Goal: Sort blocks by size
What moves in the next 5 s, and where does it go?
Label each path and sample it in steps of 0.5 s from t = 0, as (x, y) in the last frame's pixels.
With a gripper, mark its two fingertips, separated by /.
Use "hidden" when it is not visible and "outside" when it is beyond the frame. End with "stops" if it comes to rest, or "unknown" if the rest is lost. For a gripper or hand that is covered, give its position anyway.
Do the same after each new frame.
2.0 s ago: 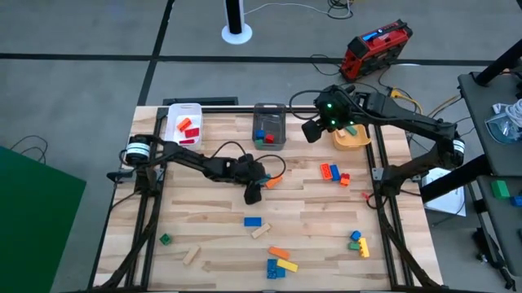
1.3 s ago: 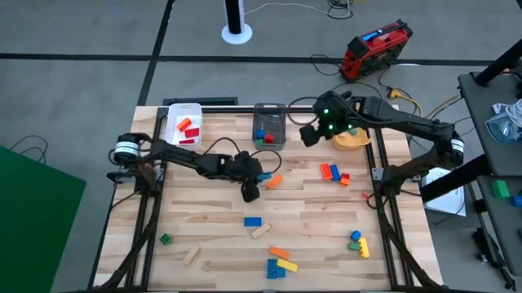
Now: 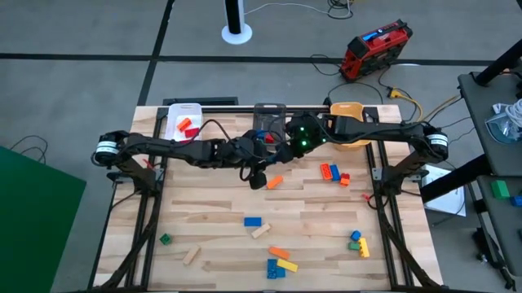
teal wooden block: (272, 157) (272, 157) hidden hidden (347, 142) stops
left gripper: (269, 162)/(267, 155) (270, 164)/(266, 153) (266, 165)/(261, 148) (261, 167)/(257, 147) (259, 168)/(256, 148) (250, 171)/(249, 150) (243, 185)/(244, 165) (240, 206)/(244, 187) (240, 220)/(245, 203) (244, 223)/(248, 209) (248, 226)/(251, 215)
right gripper: (275, 164)/(272, 150) (276, 159)/(273, 152) (296, 146)/(296, 140) (330, 130)/(332, 125) (343, 131)/(351, 122) (339, 136)/(348, 123) (335, 137)/(344, 123) stops

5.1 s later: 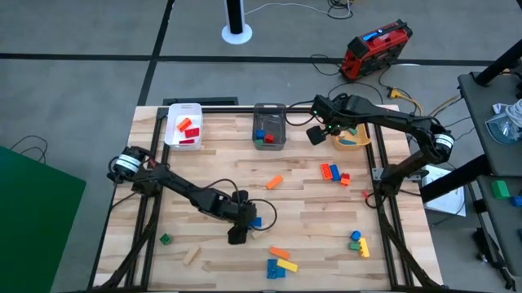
blue rectangular block: (254, 221) (247, 200) (241, 178) hidden hidden (174, 141) hidden hidden (174, 141) stops
left gripper: (249, 227)/(251, 216) (244, 205)/(245, 195) (238, 183)/(238, 174) (202, 146)/(197, 141) (181, 134)/(174, 131) (181, 136)/(168, 133) (184, 147)/(170, 139) (188, 163)/(175, 151) (177, 208)/(177, 192) (162, 230)/(173, 217) (162, 238)/(174, 226)

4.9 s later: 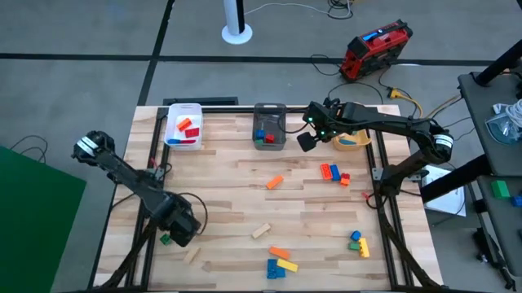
small green brick: (165, 239) (165, 239) (166, 240) (168, 243) (175, 246) hidden (262, 118) (267, 120) (273, 121) stops
left gripper: (162, 237)/(175, 225) (162, 243)/(174, 231) (163, 244)/(171, 235) (166, 245)/(173, 238) (181, 241)/(187, 234) (223, 198)/(226, 190) (260, 123)/(259, 114) (266, 126)/(264, 114) (271, 129)/(269, 115) (268, 132)/(264, 115) (248, 135)/(244, 118)
right gripper: (325, 144)/(333, 129) (325, 144)/(333, 129) (325, 144)/(333, 129) (325, 144)/(333, 129) (324, 144)/(333, 129) (324, 143)/(332, 129) (325, 143)/(332, 129) (325, 144)/(332, 129) (325, 144)/(332, 129) (322, 147)/(329, 132) (311, 159)/(315, 142)

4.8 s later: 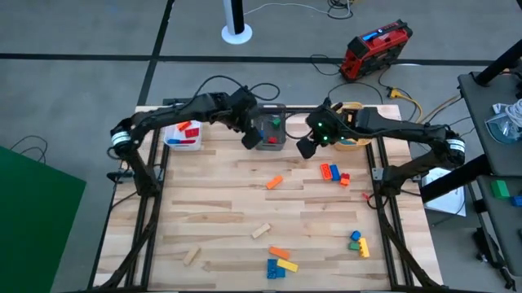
orange wooden block: (274, 181) (274, 181) (274, 181) hidden hidden hidden hidden hidden (341, 117) (341, 125) (341, 129)
left gripper: (258, 133)/(254, 116) (234, 137)/(228, 120) (222, 140)/(214, 124) (218, 155)/(211, 138) stops
right gripper: (318, 151)/(324, 135) (301, 170)/(302, 152) (290, 181)/(286, 163) (278, 187)/(272, 170) (278, 189)/(272, 173) (277, 186)/(272, 176) (287, 174)/(285, 168) (313, 146)/(315, 142) (338, 119)/(345, 116) (337, 125)/(349, 118) (336, 128)/(352, 119)

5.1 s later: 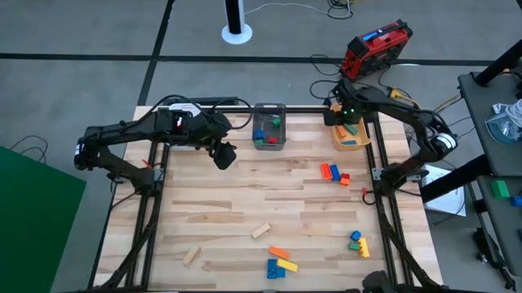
red-orange studded brick: (325, 172) (325, 172) (325, 172) (325, 172) hidden (325, 173) (319, 176) (316, 178) (314, 178) (313, 179) hidden
left gripper: (215, 155)/(210, 138) (212, 162)/(207, 146) (208, 177)/(204, 160) (212, 181)/(208, 164) (216, 177)/(210, 160) (217, 176)/(212, 159) (217, 176)/(212, 159) (217, 176)/(212, 159) (218, 175)/(213, 158) (219, 175)/(214, 158) (230, 171)/(224, 153)
right gripper: (336, 128)/(352, 119) (333, 144)/(343, 132) (328, 162)/(338, 149) (328, 171)/(339, 158) (329, 175)/(339, 161) (323, 178)/(333, 165) (317, 179)/(329, 167) (317, 179)/(329, 167) (313, 181)/(325, 169) (309, 184)/(323, 173) (309, 184)/(317, 177)

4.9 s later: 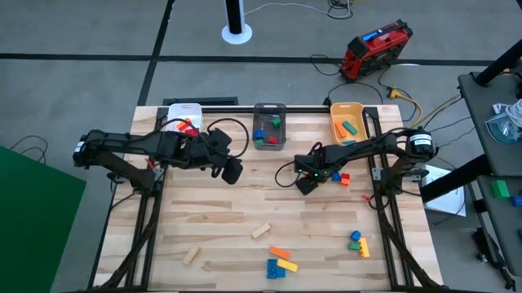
red-orange studded brick: hidden (303, 179) (298, 187) (298, 191) (300, 193) (300, 190) (289, 177) (274, 162) hidden (183, 124) (181, 127)
left gripper: (223, 173)/(219, 155) (254, 160)/(245, 145) (273, 180)/(272, 162) (290, 194)/(293, 174) (301, 199)/(303, 181) (299, 195)/(301, 182) (287, 182)/(288, 172) (252, 148)/(250, 139) (209, 120)/(201, 114) (189, 122)/(177, 119) (191, 123)/(174, 118)
right gripper: (311, 184)/(319, 177) (304, 186)/(311, 179) (304, 195)/(308, 188) (305, 200)/(309, 192) (307, 201)/(310, 193) (307, 201)/(307, 184) (301, 190)/(298, 173) (294, 175)/(292, 172) stops

